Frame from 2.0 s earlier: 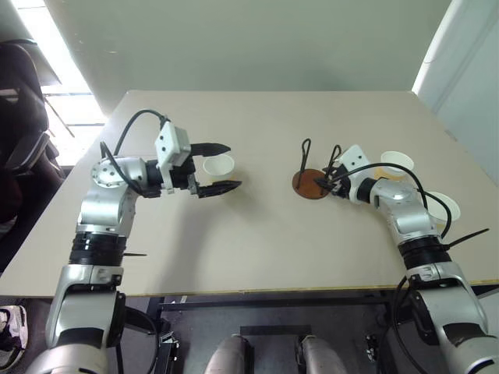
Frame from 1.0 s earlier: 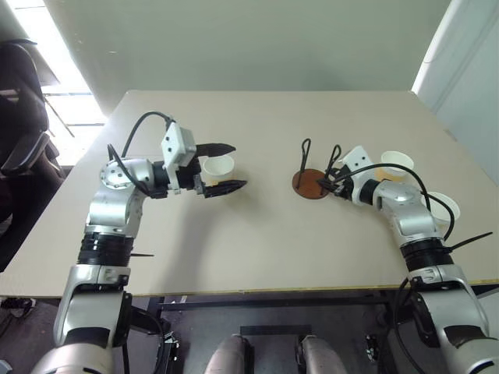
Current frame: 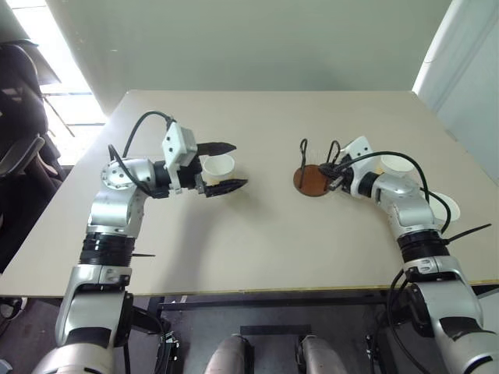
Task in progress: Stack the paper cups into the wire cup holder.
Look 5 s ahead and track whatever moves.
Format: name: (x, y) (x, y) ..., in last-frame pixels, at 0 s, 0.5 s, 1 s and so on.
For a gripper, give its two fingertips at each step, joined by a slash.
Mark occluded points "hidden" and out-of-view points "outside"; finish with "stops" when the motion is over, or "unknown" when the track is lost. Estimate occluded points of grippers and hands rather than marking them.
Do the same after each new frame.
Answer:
wire cup holder with wooden base: (314, 171) (308, 176) (302, 181) (301, 182) stops
left gripper: (237, 147)/(249, 181) (237, 147)/(249, 180) (236, 146)/(249, 179) (238, 145)/(249, 178) (238, 145)/(249, 178) (238, 145)/(250, 178) (239, 144)/(252, 178) (240, 144)/(253, 177) (246, 147)/(256, 179) (265, 155)/(268, 189) (273, 157)/(275, 192)
right gripper: (320, 165)/(318, 169) (314, 169)/(312, 173) (308, 173)/(306, 178) (307, 176)/(306, 181) (306, 179)/(304, 183) (311, 179)/(303, 196) (320, 177)/(309, 201) (335, 169)/(323, 194) (351, 145)/(337, 173) (366, 143)/(356, 174) (383, 153)/(378, 184)

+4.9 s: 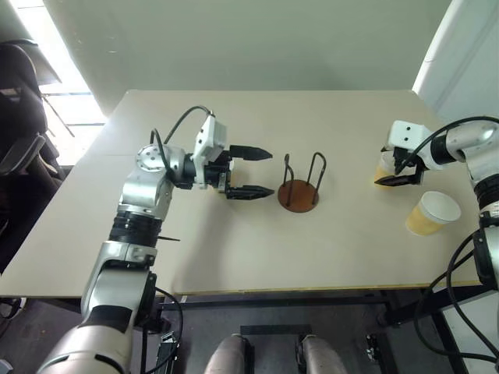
yellow and white paper cup: (393, 171) (393, 171) (393, 171) (393, 169) (370, 146) (345, 128) (322, 125) (307, 142) (305, 157) (301, 181) (301, 181)
left gripper: (273, 157)/(275, 192) (273, 157)/(274, 192) (271, 156)/(273, 192) (269, 155)/(272, 192) (255, 160)/(258, 195) (251, 162)/(252, 195) (251, 163)/(252, 195) (249, 164)/(249, 195) (247, 164)/(247, 196) (247, 168)/(246, 199) (238, 168)/(240, 199)
right gripper: (380, 151)/(374, 182) (391, 162)/(392, 191) (388, 168)/(387, 183) (388, 168)/(386, 180) (366, 149)/(364, 160) (347, 133)/(344, 143) (329, 131)/(326, 141) (313, 146)/(311, 157) (311, 157)/(311, 168) (305, 157)/(315, 181) (304, 129)/(307, 153)

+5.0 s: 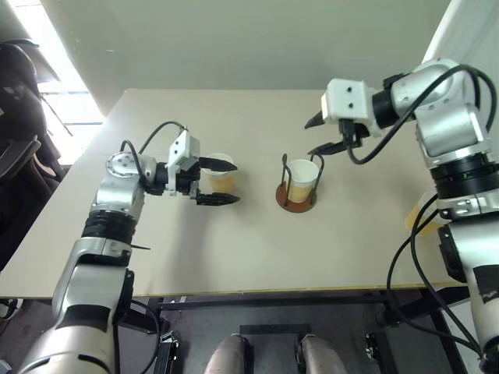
yellow and white paper cup: (220, 174) (220, 174) (220, 174) (220, 174) (220, 174) (220, 174) (217, 173) (214, 164) (246, 133) (274, 127) (297, 130)
left gripper: (238, 168)/(240, 199) (231, 157)/(237, 187) (227, 146)/(224, 179) (209, 147)/(201, 182) (211, 155)/(202, 189) (215, 160)/(205, 193) (214, 169)/(207, 186) (214, 165)/(209, 178) (247, 136)/(243, 149) (274, 129)/(269, 143) (296, 132)/(290, 145)
right gripper: (304, 129)/(307, 153) (312, 125)/(309, 150) (319, 136)/(317, 161) (325, 146)/(325, 171) (325, 149)/(325, 173) (324, 150)/(325, 173) (323, 150)/(324, 173) (338, 151)/(339, 174) (351, 159)/(352, 181) (356, 163)/(358, 185) (357, 167)/(359, 189)

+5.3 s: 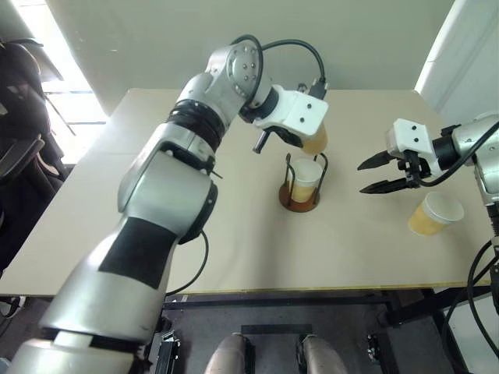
yellow and white paper cup: (311, 132) (307, 144) (306, 149) (305, 153) (305, 157) (303, 158) (301, 161) (299, 175) stops
left gripper: (310, 134)/(303, 146) (304, 146)/(298, 158) (302, 151)/(296, 164) (302, 154)/(296, 167) (302, 157)/(295, 169) (301, 157)/(292, 171) (303, 156)/(290, 173) (311, 127)/(295, 160) (309, 96)/(312, 132) (307, 123)/(309, 154) (307, 125)/(308, 157)
right gripper: (357, 169)/(359, 191) (356, 171)/(359, 193) (356, 171)/(359, 193) (357, 171)/(359, 193) (358, 171)/(359, 192) (358, 170)/(360, 192) (358, 170)/(360, 192) (364, 166)/(364, 188) (392, 165)/(391, 188) (421, 189)/(425, 212) (430, 206)/(435, 227)

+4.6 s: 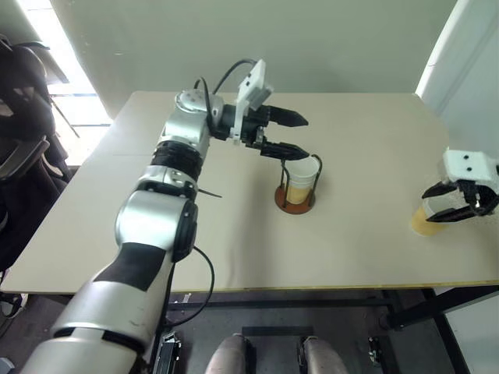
yellow and white paper cup: (433, 213) (433, 213) (433, 212) (409, 190) (375, 152) (351, 130) (330, 126) (308, 134) (301, 146) (303, 154) (299, 165)
left gripper: (309, 124)/(310, 155) (307, 126)/(308, 157) (291, 135)/(292, 165) (255, 149)/(257, 177) (241, 158)/(244, 185) (245, 162)/(248, 189) (250, 164)/(253, 190) (251, 160)/(254, 188) (251, 157)/(254, 185) stops
right gripper: (422, 197)/(426, 220) (432, 208)/(437, 229) (434, 215)/(435, 231) (410, 196)/(407, 207) (378, 159)/(375, 170) (354, 140)/(352, 150) (335, 137)/(333, 147) (314, 145)/(313, 154) (307, 154)/(308, 164) (309, 160)/(311, 171) (303, 160)/(311, 178)

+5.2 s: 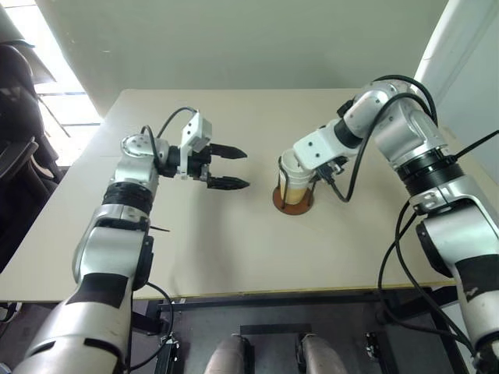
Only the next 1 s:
left gripper: (248, 156)/(250, 184) (226, 130)/(239, 150) (219, 125)/(243, 136)
right gripper: (299, 160)/(310, 182) (342, 102)/(338, 123) (387, 153)/(375, 166)

